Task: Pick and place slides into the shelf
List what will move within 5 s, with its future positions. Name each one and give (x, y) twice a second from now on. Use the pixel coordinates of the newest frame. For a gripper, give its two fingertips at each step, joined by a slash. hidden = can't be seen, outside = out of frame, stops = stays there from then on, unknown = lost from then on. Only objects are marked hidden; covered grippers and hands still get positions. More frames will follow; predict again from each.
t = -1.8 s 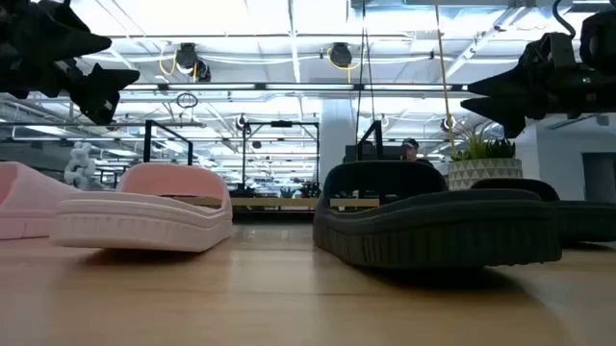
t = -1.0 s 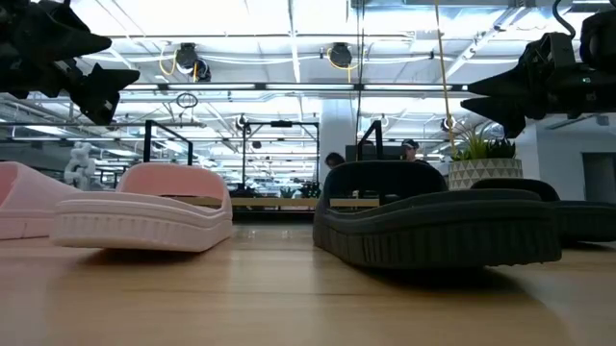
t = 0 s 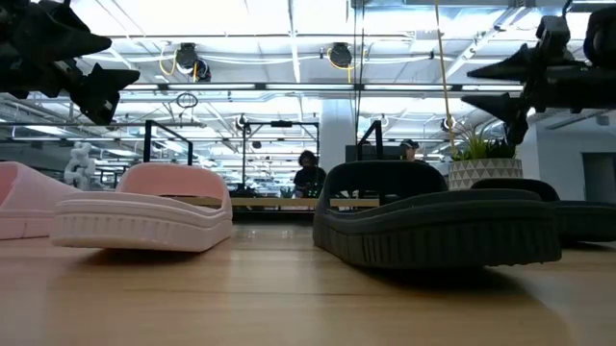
robot's left gripper: (136, 64)/(107, 32) (151, 73)/(136, 44) outside outside outside outside outside outside outside (31, 141)/(5, 168) (38, 159)/(9, 188)
robot's right gripper: (465, 79)/(461, 100) outside outside outside outside outside outside outside outside outside outside

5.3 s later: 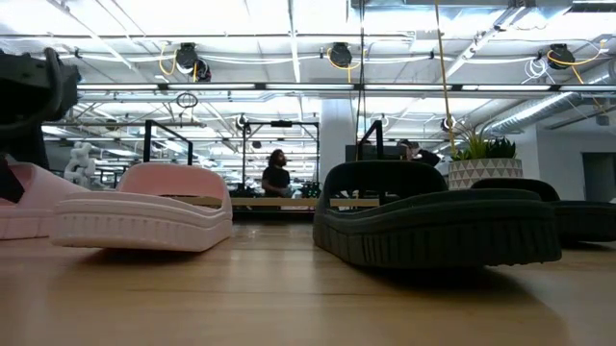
pink slide sandal: (23, 202) (36, 138) (48, 75) (132, 100) (215, 125) (213, 140) (190, 154) (191, 165) (192, 176) (192, 183) (192, 183)
robot's left gripper: (42, 168)/(20, 192) (21, 187)/(20, 188) (68, 62)/(68, 62) (235, 13)/(235, 13) (240, 113)/(240, 113) (233, 133)/(233, 133) (205, 144)/(205, 144) (202, 156)/(202, 156) (206, 163)/(206, 163) (206, 175)/(206, 175) (204, 176)/(203, 179)

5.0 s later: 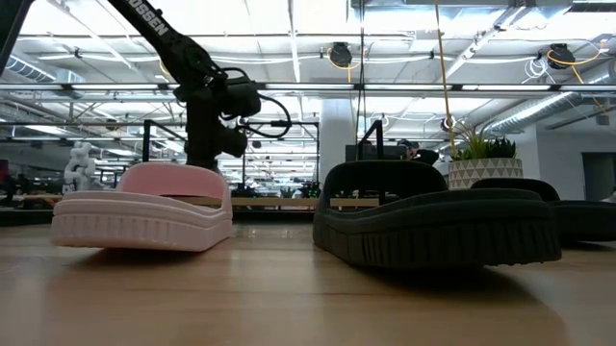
robot's left gripper: (204, 176)/(203, 179) (205, 174)/(203, 182) (204, 171)/(200, 183) (205, 151)/(202, 165) (199, 113)/(191, 121) (157, 57)/(135, 22) (153, 71)/(132, 46) (183, 106)/(179, 104) (189, 105)/(185, 106) (190, 111)/(186, 114) (207, 126)/(206, 141)

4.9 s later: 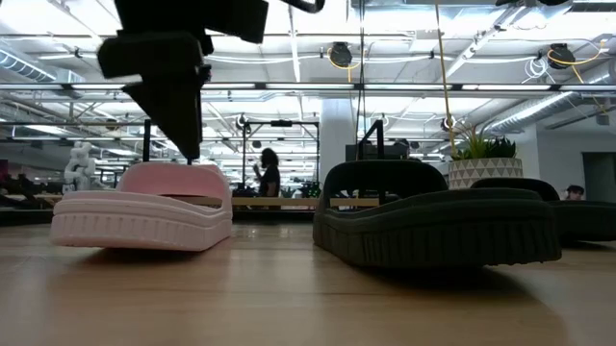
pink slide sandal: (148, 210) (148, 210) (148, 210) (155, 208) (177, 111) (261, 42) (268, 91) (258, 132) (251, 160) (247, 168) (245, 171)
robot's left gripper: (202, 128)/(200, 142) (196, 133)/(192, 145) (184, 151)/(178, 168) (175, 174)/(171, 195) (198, 121)/(198, 122) (255, 40)/(255, 40) (272, 82)/(272, 82) (263, 135)/(263, 135) (254, 148)/(254, 148) (253, 158)/(253, 158) (252, 160)/(252, 160)

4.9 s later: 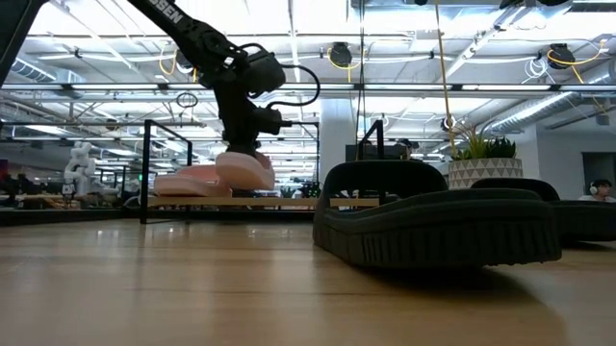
pink slide sandal: (244, 171) (247, 173) (242, 181) stops
robot's left gripper: (250, 161)/(250, 161) (252, 163)/(252, 163) (246, 176)/(246, 176) (245, 178)/(245, 181) (245, 176)/(245, 184) (247, 157)/(250, 168) (249, 100)/(251, 110) outside outside outside outside

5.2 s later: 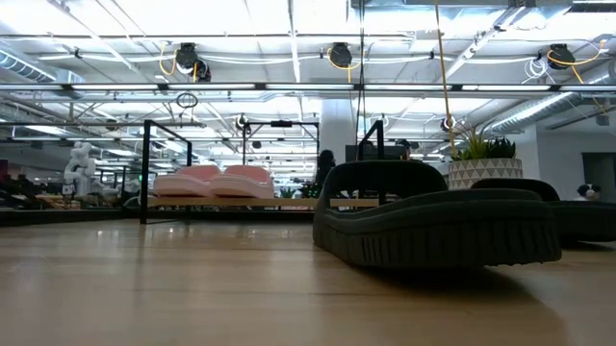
black slide sandal: (432, 218) (432, 218) (432, 218) (432, 218) (432, 218) (432, 217) (432, 215) (424, 217) (409, 175) (392, 122) (381, 90)
robot's right gripper: outside outside (504, 51)/(479, 58) (503, 47)/(465, 62) (465, 91)/(431, 104) (419, 136)/(395, 140) (419, 175)/(397, 172) (400, 176)/(384, 167) (391, 204)/(379, 185) (380, 187)/(379, 186) (309, 67)/(310, 67)

